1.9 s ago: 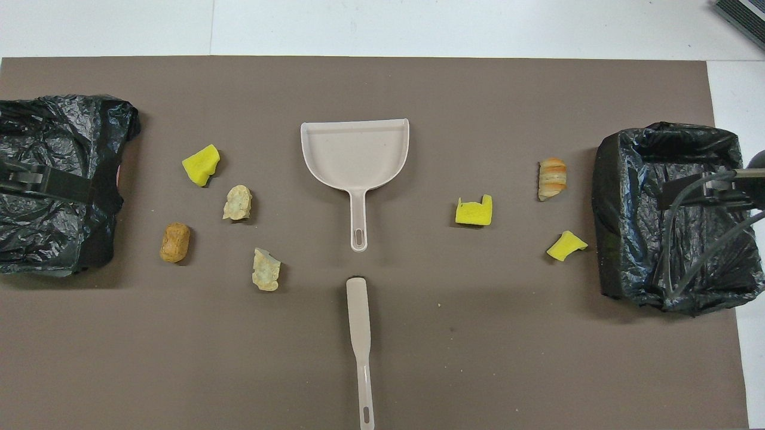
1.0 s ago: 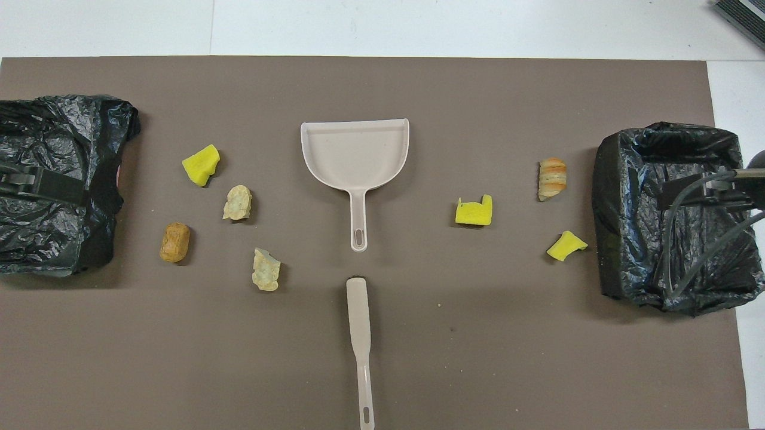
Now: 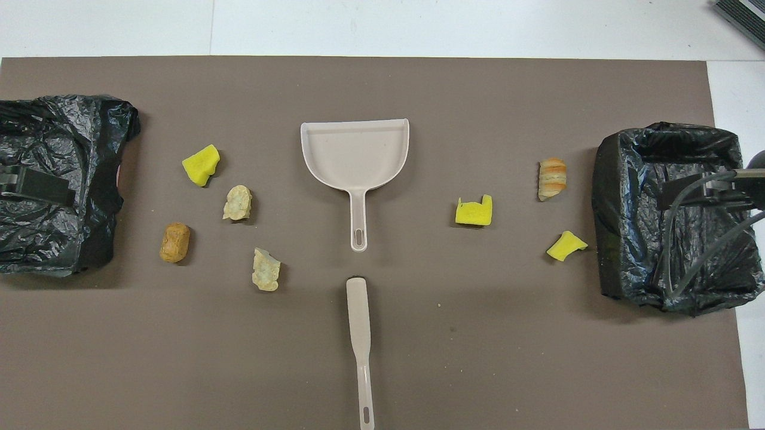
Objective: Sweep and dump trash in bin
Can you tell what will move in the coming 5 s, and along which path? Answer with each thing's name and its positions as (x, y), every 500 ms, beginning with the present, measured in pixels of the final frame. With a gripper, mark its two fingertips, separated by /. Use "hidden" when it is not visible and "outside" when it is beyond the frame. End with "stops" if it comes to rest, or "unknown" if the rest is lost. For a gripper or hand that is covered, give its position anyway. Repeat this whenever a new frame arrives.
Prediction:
robot's left gripper: (65, 195)/outside (60, 195)/outside (63, 195)/outside (67, 198)/outside (128, 233)/(60, 222) (231, 288)/(169, 281) (298, 312)/(241, 309) (338, 343)/(285, 340) (379, 377)/(331, 375) (383, 385)/(337, 386) (378, 388)/(352, 389)
robot's right gripper: (728, 204)/(662, 201) (728, 204)/(662, 201) (728, 204)/(662, 201) (728, 204)/(662, 201) (728, 204)/(662, 201) (728, 204)/(662, 201) (728, 204)/(662, 201) (728, 204)/(662, 201) (728, 204)/(662, 201) (728, 205)/(663, 203) (704, 207)/(639, 211)

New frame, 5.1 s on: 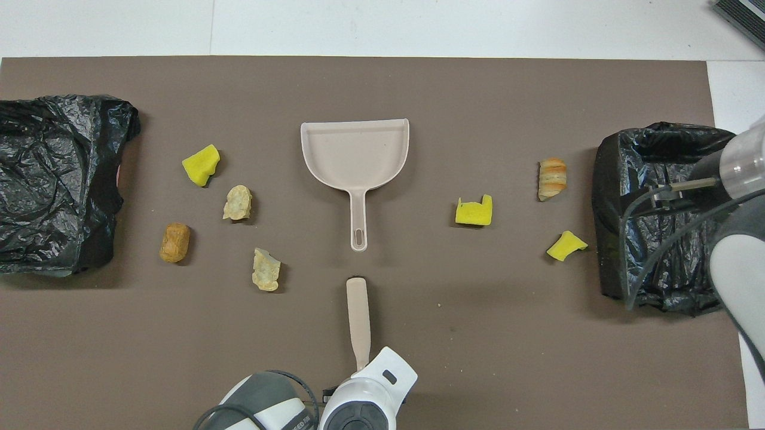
beige dustpan: (356, 165) (356, 165) (356, 165) (356, 165) (356, 165) (356, 165) (356, 165) (356, 165) (362, 164) (370, 165) (376, 169)
beige hand brush: (361, 351) (361, 351) (361, 351) (350, 348) (257, 306) (149, 255) (126, 260) (169, 276) (180, 274) (171, 241) (143, 170)
brown nugget: (174, 242) (174, 242) (174, 242) (174, 242) (174, 242) (174, 242) (183, 245) (212, 254) (229, 261) (239, 265) (239, 265)
robot's left gripper: (374, 388)/(355, 389) (376, 386)/(350, 388) (368, 387)/(355, 388) (326, 368)/(313, 367) (223, 315)/(210, 312) (133, 288)/(118, 285) (108, 301)/(94, 299) (157, 312)/(144, 309) (168, 301)/(156, 298) (147, 247)/(134, 243) (125, 199)/(114, 194)
robot's right gripper: (685, 205)/(621, 212) (628, 197)/(571, 205) (558, 178)/(506, 185) (499, 166)/(451, 165) (420, 184)/(374, 180) (376, 213)/(336, 212) (376, 213)/(347, 213) (374, 213)/(353, 214) (378, 215)/(363, 216) (382, 218)/(364, 219) (398, 220)/(384, 223)

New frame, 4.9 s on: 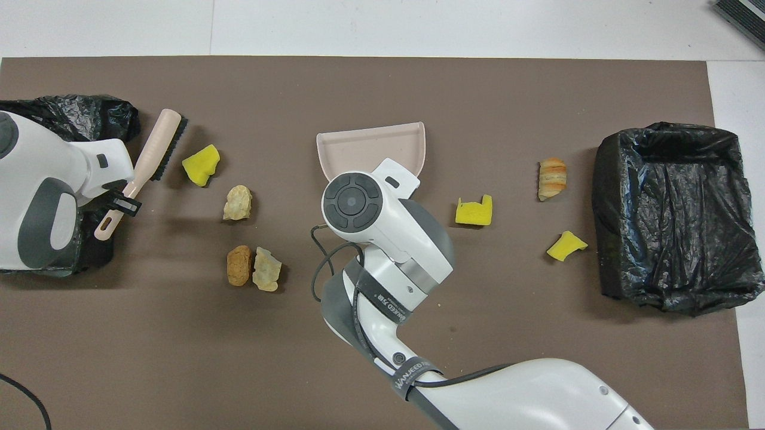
beige dustpan: (374, 171) (384, 164) (395, 199) (394, 214) (391, 220) (387, 225) (367, 232) (350, 239) stops
beige hand brush: (142, 170) (147, 172) (177, 201) (194, 216) (210, 241) (189, 286) (219, 297) (268, 294) (290, 286) (273, 258) (243, 234)
yellow and green sponge piece: (201, 164) (202, 164) (223, 176) (242, 193) (260, 214) (256, 222) (258, 221) (274, 218) (292, 215) stops
pale oval pastry piece: (238, 203) (238, 203) (243, 206) (261, 220) (277, 238) (279, 244) (284, 241) (306, 229) (323, 223) stops
brown nugget: (239, 265) (239, 265) (239, 265) (239, 265) (239, 265) (239, 265) (248, 262) (292, 258) (336, 263) (340, 263) (343, 262)
pale jagged food piece: (265, 270) (265, 270) (265, 270) (265, 270) (265, 270) (264, 271) (273, 269) (315, 265) (358, 266) (361, 264) (365, 263)
robot's left gripper: (126, 203)/(114, 198) (129, 203)/(118, 198) (162, 235)/(152, 229) (188, 266)/(178, 258) (186, 292)/(173, 287) (190, 319)/(176, 320) (229, 330)/(216, 334) (279, 324)/(267, 326) (307, 328)/(294, 327) (259, 289)/(246, 287) (234, 270)/(223, 267)
robot's right gripper: (390, 223)/(376, 225) (439, 202)/(427, 212) (460, 208)/(457, 223) (456, 219)/(454, 234) (456, 222)/(454, 237) (454, 224)/(452, 238) (423, 231)/(422, 245) (414, 234)/(414, 249) (415, 235)/(415, 249) (419, 233)/(419, 248) (421, 233)/(421, 248)

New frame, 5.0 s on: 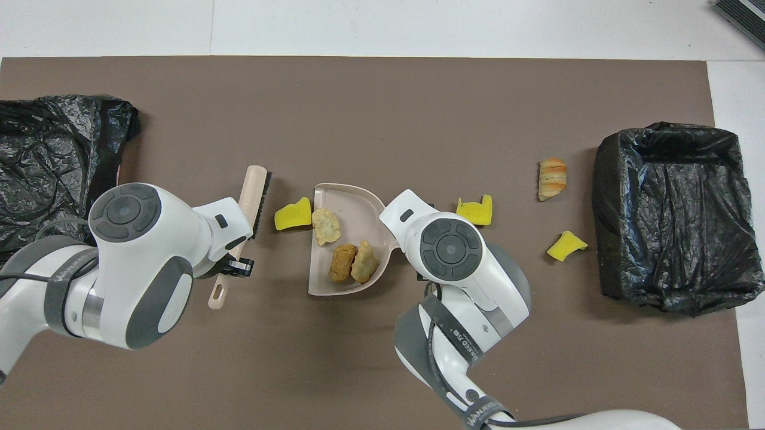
beige dustpan: (355, 240) (355, 240) (357, 238) (363, 233) (385, 222) (435, 205) (549, 170) (669, 189) (746, 206) (760, 200) (761, 194)
beige hand brush: (241, 233) (289, 257) (281, 265) (271, 281) (279, 312) (309, 346) (331, 374) (334, 380) stops
yellow and green sponge piece: (293, 215) (332, 221) (335, 225) (343, 223) (362, 204) (401, 180) (508, 137) (621, 153) (691, 171) (697, 163) (678, 154)
pale oval pastry piece: (325, 226) (351, 230) (361, 233) (370, 232) (386, 214) (426, 191) (532, 154) (646, 170) (718, 186) (721, 175) (677, 160)
brown nugget: (343, 262) (343, 264) (345, 266) (352, 263) (375, 252) (420, 236) (522, 204) (638, 221) (708, 235) (707, 222) (671, 208)
pale jagged food piece: (365, 263) (365, 263) (370, 260) (378, 256) (400, 244) (446, 227) (552, 196) (671, 215) (741, 231) (745, 222) (716, 215)
robot's left gripper: (233, 270)/(222, 266) (279, 291)/(268, 285) (276, 298)/(264, 295) (268, 317)/(255, 316) (285, 357)/(272, 358) (330, 402)/(317, 403) (340, 421)/(327, 422) (342, 422)/(327, 423) (356, 380)/(310, 379) (309, 291)/(259, 287) (222, 257)/(163, 249)
robot's right gripper: (421, 233)/(421, 248) (421, 233)/(421, 248) (424, 232)/(424, 246) (429, 229)/(428, 243) (459, 207)/(460, 223) (539, 175)/(541, 192) (638, 155)/(638, 173) outside outside outside outside

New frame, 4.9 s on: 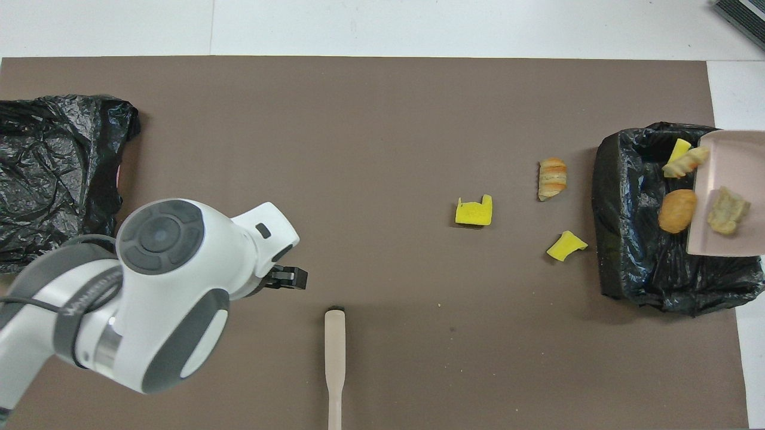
beige dustpan: (760, 195) (762, 190) (753, 178) (708, 156) (649, 142) (536, 143) (411, 173) (370, 180) (364, 181) stops
pale oval pastry piece: (686, 161) (639, 156) (639, 156) (639, 156) (639, 156) hidden (639, 156) stops
brown nugget: (677, 210) (648, 198) (648, 198) (648, 198) (648, 198) hidden (648, 198) stops
pale jagged food piece: (727, 210) (675, 237) stops
robot's left gripper: (238, 261)/(181, 253) (127, 247)/(60, 237) (101, 248)/(33, 237) (102, 248)/(34, 236) (102, 248)/(34, 236) (102, 247)/(34, 236) (102, 247)/(34, 236) (102, 247)/(34, 236) (102, 247)/(34, 236) (102, 247)/(34, 236) (123, 235)/(56, 222)
robot's right gripper: outside outside outside outside (674, 190)/(655, 198) (530, 207)/(512, 210) (430, 226)/(414, 227) (372, 236)/(357, 237) (375, 234)/(348, 233) (383, 255)/(336, 255) (385, 331)/(335, 329)

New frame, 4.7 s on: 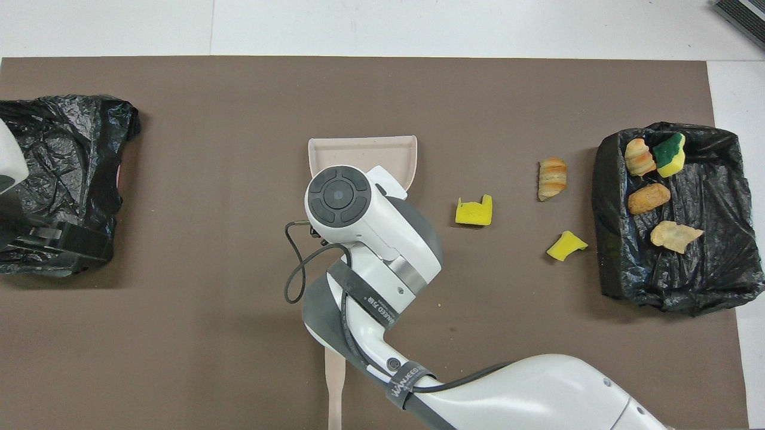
beige hand brush: (335, 380) (335, 380) (335, 380) (335, 380) (335, 380) (335, 380) (340, 381) (348, 384) (387, 363) (421, 354) (511, 313)
robot's left gripper: (104, 247)/(35, 236) (153, 228)/(87, 215) (266, 241)/(208, 228) (342, 246)/(292, 240) (376, 240)/(330, 237) (381, 234)/(339, 232) (384, 236)/(345, 234) (383, 237)/(346, 235) (374, 236)/(354, 235) (361, 233)/(347, 231) (321, 236)/(308, 227)
robot's right gripper: (380, 279)/(331, 277) (376, 355)/(326, 351) (373, 403)/(325, 402) (369, 415)/(325, 416) (361, 418)/(324, 420) (356, 417)/(330, 419) (349, 422)/(336, 423) (357, 422)/(344, 422) (391, 407)/(378, 406) (451, 373)/(437, 369) (521, 343)/(507, 340)

